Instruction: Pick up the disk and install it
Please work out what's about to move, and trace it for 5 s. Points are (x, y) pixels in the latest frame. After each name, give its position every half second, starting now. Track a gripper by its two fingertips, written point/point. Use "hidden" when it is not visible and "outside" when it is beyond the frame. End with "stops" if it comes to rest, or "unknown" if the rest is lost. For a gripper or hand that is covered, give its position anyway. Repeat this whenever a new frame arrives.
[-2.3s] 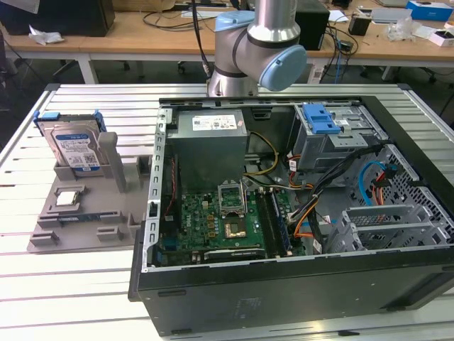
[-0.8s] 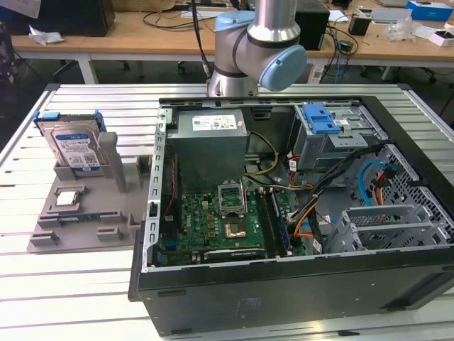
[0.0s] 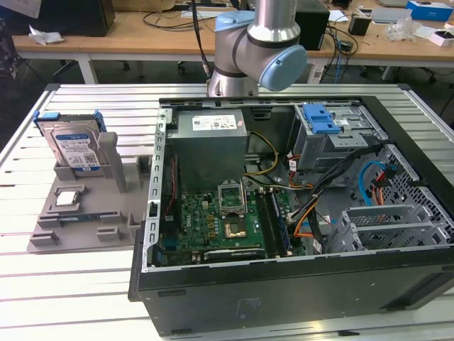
gripper: (34, 114)/(21, 136) (36, 111)/(24, 132) (39, 108)/(27, 129) (44, 108)/(32, 128) (48, 112)/(37, 132) (51, 116)/(40, 136) (55, 121)/(45, 141) (59, 117)/(49, 137) (63, 110)/(54, 128) (66, 113)/(58, 132) (69, 120)/(63, 138)

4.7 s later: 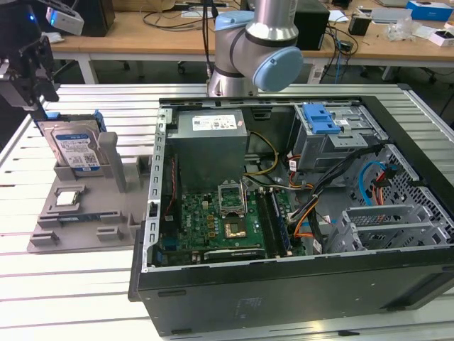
gripper: (66, 116)/(59, 134) (70, 121)/(65, 139) (73, 126)/(68, 144) (75, 131)/(70, 149) (77, 135)/(73, 153) (77, 135)/(73, 153) (77, 135)/(73, 153) (77, 137)/(74, 152) stops

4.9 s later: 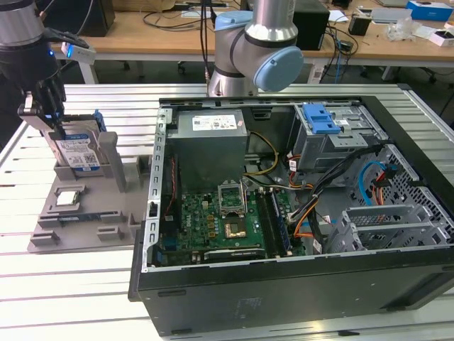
hard disk in blue caddy: (77, 146) (77, 146) (77, 144) (75, 141) (73, 139) (72, 136) (71, 134) (69, 130) (67, 127) (65, 122) (62, 115)
gripper: (77, 140)/(75, 150) (77, 140)/(75, 150) (76, 138)/(74, 148) (75, 136)/(73, 146) (74, 134)/(72, 143) (73, 131)/(70, 141) (72, 129)/(69, 139) (70, 126)/(68, 136) (68, 122)/(66, 132) (66, 117)/(63, 127) (62, 109)/(59, 119)

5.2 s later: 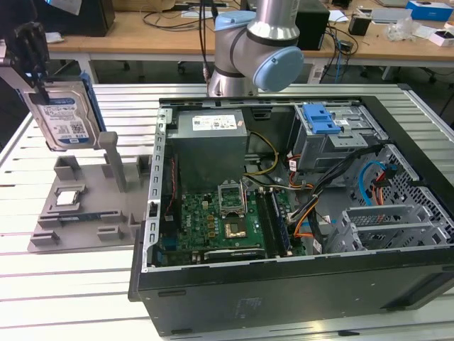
hard disk in blue caddy: (61, 112) (59, 107) (57, 103) (55, 99) (52, 93) (50, 88) (47, 80) (43, 71) (40, 63) (36, 54) (30, 39)
gripper: (62, 108)/(59, 117) (59, 102)/(56, 112) (57, 99)/(54, 109) (55, 94)/(52, 104) (53, 89)/(50, 99) (51, 84)/(47, 94) (48, 78)/(44, 87) (43, 67)/(39, 77) (40, 60)/(36, 70) (35, 51)/(31, 60) (30, 40)/(25, 49)

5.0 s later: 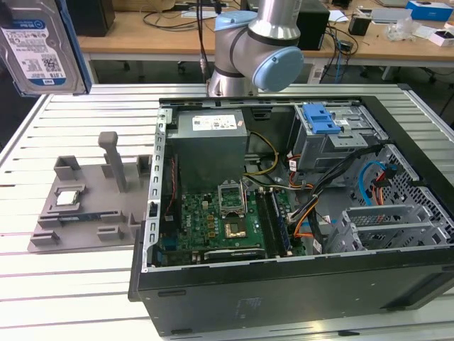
hard disk in blue caddy: (30, 39) (25, 28) (23, 23) (23, 22) (31, 22) (52, 22) (73, 23) (94, 23) (114, 23) (134, 24) (154, 24)
gripper: (30, 40)/(25, 49) (24, 26)/(19, 35) (22, 23)/(17, 31) (22, 22)/(17, 31) (31, 22)/(26, 31) (46, 21)/(42, 30) (69, 20)/(66, 28) (89, 19)/(86, 27) (105, 18)/(103, 26) (130, 17)/(130, 25) (148, 16)/(148, 24)

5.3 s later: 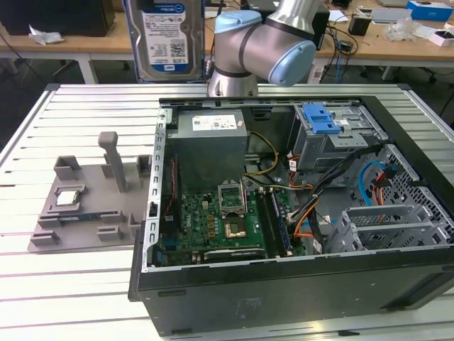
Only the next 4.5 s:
hard disk in blue caddy: (165, 24) (182, 24) (198, 25) (212, 25) (224, 25) (238, 25) (249, 25) (261, 26) (276, 26) (287, 26)
gripper: (160, 16)/(160, 23) (174, 15)/(175, 23) (188, 14)/(189, 22) (202, 14)/(204, 21) (213, 13)/(216, 21) (227, 13)/(231, 20) (239, 12)/(243, 19) (250, 11)/(254, 19) (265, 11)/(269, 18) (276, 10)/(282, 17)

